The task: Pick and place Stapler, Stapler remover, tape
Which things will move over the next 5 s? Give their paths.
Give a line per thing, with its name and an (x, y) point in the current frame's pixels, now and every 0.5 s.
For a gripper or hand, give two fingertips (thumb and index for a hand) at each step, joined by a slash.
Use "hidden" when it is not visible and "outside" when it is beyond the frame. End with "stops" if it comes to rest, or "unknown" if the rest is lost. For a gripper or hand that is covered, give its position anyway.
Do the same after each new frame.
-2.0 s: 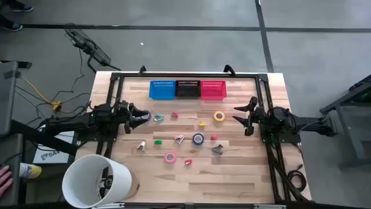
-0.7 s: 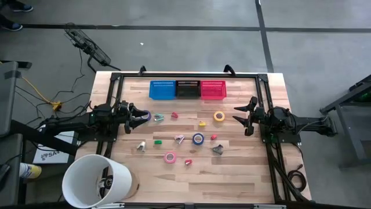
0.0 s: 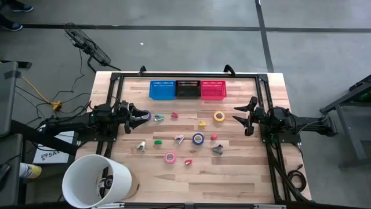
robot's right gripper: (232, 116)/(233, 109) (232, 116)/(233, 109) (232, 116)/(233, 109) (232, 116)/(233, 109) (233, 110)/(235, 105) (241, 97)/(246, 94) (231, 102)/(237, 101) (225, 110)/(231, 108) (223, 115)/(229, 114) (221, 117)/(227, 115) (220, 118)/(226, 116)

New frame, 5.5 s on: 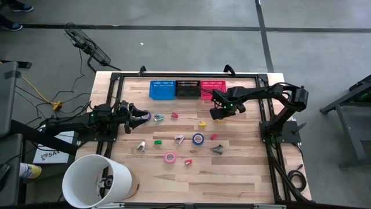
yellow tape roll: (219, 116) (218, 111) (217, 106) (217, 91) (211, 87) (210, 90) (209, 91) (208, 91) (208, 91) (208, 91) hidden
hand on the right: outside outside outside (227, 208)/(242, 208) (215, 208)/(230, 200) (211, 204)/(220, 193) (208, 202)/(216, 190) (207, 202)/(215, 190) (207, 202)/(215, 190) (208, 202)/(216, 192) (208, 206)/(217, 200)
robot's right gripper: (223, 118)/(225, 117) (221, 117)/(222, 117) (219, 105)/(219, 105) (220, 89)/(221, 89) (214, 86)/(215, 85) (213, 89)/(213, 89) (211, 89)/(213, 89) (209, 91)/(211, 90) (206, 91)/(212, 90) stops

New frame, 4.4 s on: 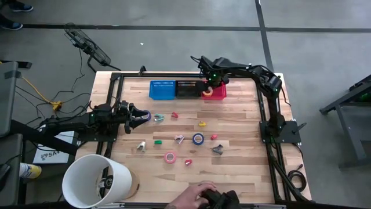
hand on the right: (208, 201)/(216, 190) (208, 205)/(217, 199) (208, 208)/(217, 207) outside outside outside outside outside outside outside outside
robot's right gripper: (205, 91)/(212, 89) (205, 92)/(212, 89) (206, 98)/(212, 93) (209, 110)/(213, 103) (209, 119)/(212, 111) (205, 130)/(211, 124) (200, 136)/(206, 130) (199, 138)/(205, 133) (203, 137)/(205, 135) (208, 130)/(209, 129) (218, 107)/(218, 106)

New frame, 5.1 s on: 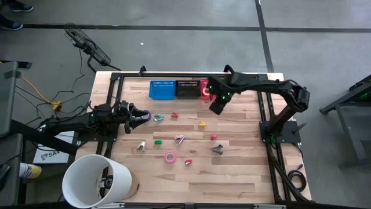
hand on the right: outside (226, 208)/(237, 207) (216, 208)/(227, 199) (220, 208)/(223, 196) (220, 207)/(221, 194) (221, 207)/(223, 194) (221, 204)/(223, 190) (209, 207)/(216, 201) outside outside outside
robot's right gripper: (220, 102)/(221, 101) (222, 84)/(222, 83) (221, 88)/(222, 87) (220, 89)/(221, 89) (220, 90)/(221, 89) (219, 91)/(222, 89) (216, 85)/(222, 81) (209, 86)/(213, 81) (205, 100)/(207, 93) (205, 112)/(206, 106) (206, 120)/(206, 113)

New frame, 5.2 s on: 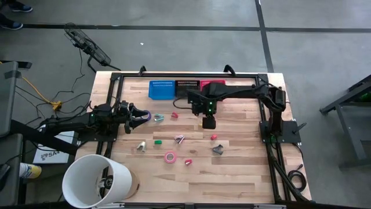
small yellow stapler: (202, 124) (202, 124) (202, 124) (202, 124) (202, 124) (202, 124) (200, 118) (197, 106) (194, 94) (191, 81) hidden
robot's right gripper: (208, 123)/(208, 116) (206, 126)/(206, 119) (204, 129)/(203, 122) (204, 128)/(204, 121) (202, 128)/(202, 121) (202, 126)/(202, 123) (200, 123)/(200, 121) (194, 104)/(194, 103) (192, 88)/(193, 86) (190, 84)/(191, 83) (189, 85)/(190, 84)

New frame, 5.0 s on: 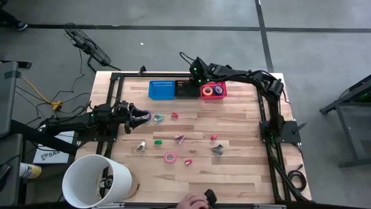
hand on the right: (197, 208)/(208, 207) (191, 208)/(202, 203) (190, 208)/(201, 203) (189, 208)/(200, 204) (188, 208)/(199, 204) (187, 208)/(198, 205) (189, 208)/(200, 206) (192, 208)/(202, 207) outside outside outside
robot's right gripper: (189, 85)/(190, 84) (190, 86)/(191, 86) (191, 89)/(193, 88) (191, 90)/(193, 89) (190, 92)/(192, 91) (187, 93)/(191, 92) (186, 92)/(191, 89) (192, 96)/(195, 91) (202, 107)/(203, 101) (217, 118)/(220, 112) (223, 132)/(223, 125)

